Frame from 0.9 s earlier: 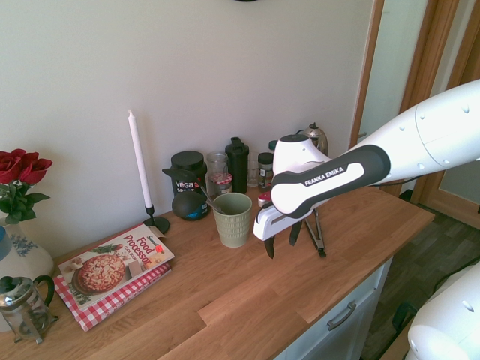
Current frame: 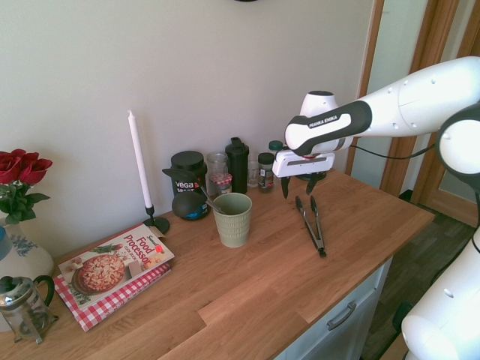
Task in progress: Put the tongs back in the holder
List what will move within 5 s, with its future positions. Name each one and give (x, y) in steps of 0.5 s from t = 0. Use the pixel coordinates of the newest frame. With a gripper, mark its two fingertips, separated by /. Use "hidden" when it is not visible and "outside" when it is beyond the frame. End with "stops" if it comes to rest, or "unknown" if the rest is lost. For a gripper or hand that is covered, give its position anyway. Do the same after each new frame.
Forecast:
metal tongs with black tips: (312, 224) (312, 224) (311, 224) (309, 224) (310, 224) (309, 216) (292, 175) (262, 152) (233, 163) (231, 191) (234, 193)
white robot gripper with black fingers: (286, 199)/(308, 195) (283, 209)/(305, 206) (281, 218)/(301, 215) (287, 218)/(300, 216) (295, 218)/(299, 217) (295, 203)/(299, 203) (285, 156)/(289, 155) (253, 134)/(257, 132) (222, 145)/(226, 143) (220, 171)/(224, 169) (226, 181)/(236, 176)

